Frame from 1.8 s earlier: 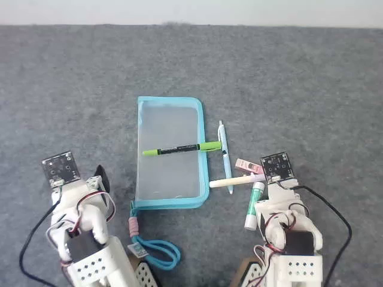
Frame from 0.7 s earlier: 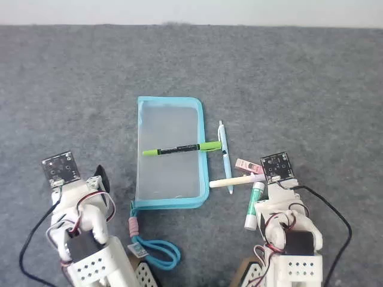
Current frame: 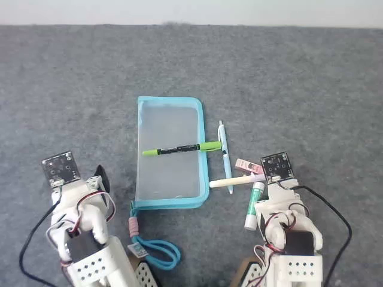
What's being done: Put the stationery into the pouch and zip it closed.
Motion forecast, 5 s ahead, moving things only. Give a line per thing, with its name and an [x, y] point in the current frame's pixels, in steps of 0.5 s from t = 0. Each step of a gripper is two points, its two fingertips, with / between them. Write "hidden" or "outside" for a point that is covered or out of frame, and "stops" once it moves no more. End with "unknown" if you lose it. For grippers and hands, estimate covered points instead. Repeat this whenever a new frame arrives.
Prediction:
translucent blue zipper pouch: [172, 153] [172, 153] [172, 153] [172, 153] [172, 153] [171, 150] [170, 142] [172, 127] [172, 127] [172, 127] [173, 123]
green and black marker: [182, 149] [182, 149] [182, 149] [182, 149] [182, 149] [182, 146] [184, 137] [188, 116] [189, 118] [189, 117] [192, 112]
cream and lilac pen: [250, 179] [250, 179] [250, 179] [250, 179] [250, 179] [251, 178] [255, 177] [262, 177] stops
right gripper: [269, 194]/[275, 193] [269, 194]/[275, 193] [269, 193]/[276, 192] [256, 192]/[263, 189] [223, 193]/[231, 187] [203, 191]/[213, 182] [205, 180]/[217, 171] [222, 158]/[237, 152] [188, 173]/[203, 166] [173, 179]/[190, 174] [176, 174]/[193, 171]

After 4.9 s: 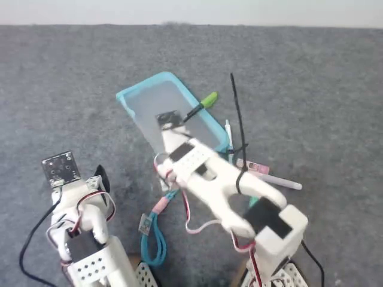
translucent blue zipper pouch: [172, 125] [176, 116] [180, 107] [183, 101] [182, 101] [180, 101] [176, 103] stops
green and black marker: [191, 115] [195, 102] [199, 89] [201, 81] [201, 81] [199, 82] [196, 83] stops
right gripper: [174, 176]/[191, 172] [181, 167]/[198, 164] [188, 157]/[205, 156] [192, 150]/[209, 150] [194, 150]/[210, 149] [201, 147]/[216, 145] [202, 146]/[217, 139] [203, 153]/[217, 144] [205, 169]/[220, 160] [210, 167]/[225, 160] [212, 167]/[227, 160]

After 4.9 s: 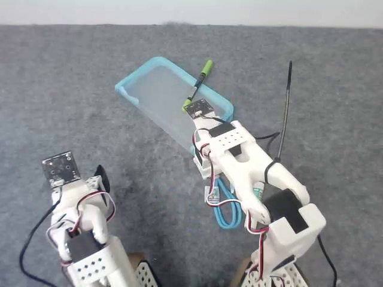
translucent blue zipper pouch: [175, 105] [175, 105] [175, 105] [175, 105] [175, 106] [174, 111] [172, 117] [172, 117] [173, 120] stops
left gripper: [80, 168]/[100, 165] [80, 168]/[100, 165] [80, 168]/[100, 165] [80, 168]/[100, 165] [82, 166]/[106, 164] [89, 159]/[113, 157] [103, 143]/[132, 144] [117, 134]/[159, 145] [130, 141]/[174, 158] [135, 142]/[178, 161] [135, 140]/[175, 158]
right gripper: [212, 167]/[227, 160] [212, 167]/[227, 160] [212, 167]/[226, 160] [213, 168]/[220, 164] [207, 162]/[213, 158] [199, 163]/[205, 158] [191, 167]/[197, 161] [190, 163]/[195, 157] [190, 166]/[196, 160] [187, 168]/[193, 162] [186, 171]/[192, 166]

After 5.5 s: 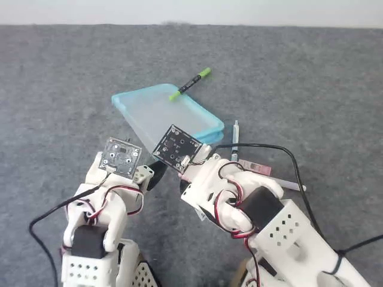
translucent blue zipper pouch: [166, 120] [163, 114] [174, 114] [181, 118] stops
green and black marker: [190, 84] [179, 65] stops
left gripper: [129, 139]/[167, 154] [131, 139]/[148, 145] [132, 139]/[147, 145] [134, 142]/[147, 147] stops
right gripper: [184, 179]/[190, 173] [189, 176]/[195, 170] [201, 169]/[207, 163] [207, 169]/[213, 163] [206, 171]/[212, 165] stops

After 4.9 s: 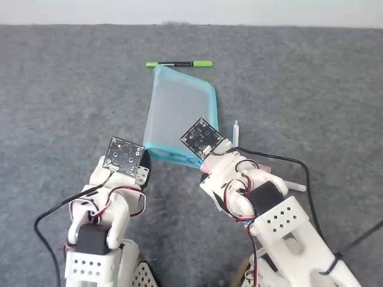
translucent blue zipper pouch: [183, 118] [183, 118] [193, 123] [207, 129] [212, 133] [215, 140] [199, 136] [176, 129] [165, 126] [160, 126] [140, 125]
left gripper: [135, 143]/[147, 149] [135, 143]/[147, 149] [136, 144]/[154, 150] [141, 145]/[167, 155] [152, 146]/[173, 158] [161, 143]/[170, 157] [151, 141]/[157, 154] [134, 140]/[142, 151] [125, 141]/[134, 150] [120, 141]/[128, 150] [102, 141]/[110, 148]
right gripper: [206, 172]/[212, 167] [206, 173]/[212, 167] [208, 180]/[214, 175] [205, 190]/[211, 185] [201, 197]/[207, 192] [198, 204]/[204, 198] [205, 198]/[210, 192] [212, 181]/[218, 175] [218, 172]/[224, 166] [231, 171]/[241, 164] [249, 174]/[262, 163]

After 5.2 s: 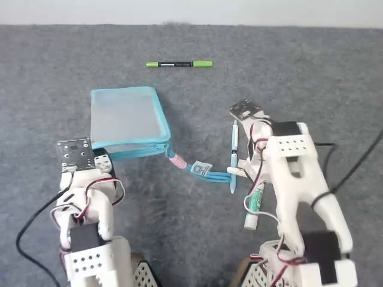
translucent blue zipper pouch: [129, 123] [128, 123] [127, 123] [127, 123] [138, 122] [151, 121] [163, 121] [172, 121] [177, 118] [168, 124] [156, 125]
cream and lilac pen: [266, 179] [266, 179] [267, 177] [277, 170] [258, 171] [231, 173] [203, 176] [192, 155] [186, 139] [167, 128] [165, 124]
pink eraser: [254, 167] [254, 167] [254, 167] [267, 155] [270, 152] [270, 151] [269, 151] [269, 151] hidden hidden hidden
left gripper: [91, 141]/[100, 146] [90, 141]/[99, 145] [90, 141]/[99, 145] [90, 141]/[99, 145] [101, 140]/[109, 145] [114, 139]/[123, 145] [127, 138]/[136, 145] [140, 140]/[148, 148] [148, 142]/[156, 150] [128, 142]/[137, 149] [115, 142]/[123, 149]
right gripper: [256, 175]/[269, 163] [264, 181]/[276, 167] [275, 182]/[281, 170] [280, 176]/[286, 170] [260, 177]/[266, 172] [233, 180]/[240, 174] [207, 182]/[213, 177] [200, 166]/[206, 161] [199, 152]/[208, 146] [211, 151]/[227, 143] [233, 172]/[250, 165]

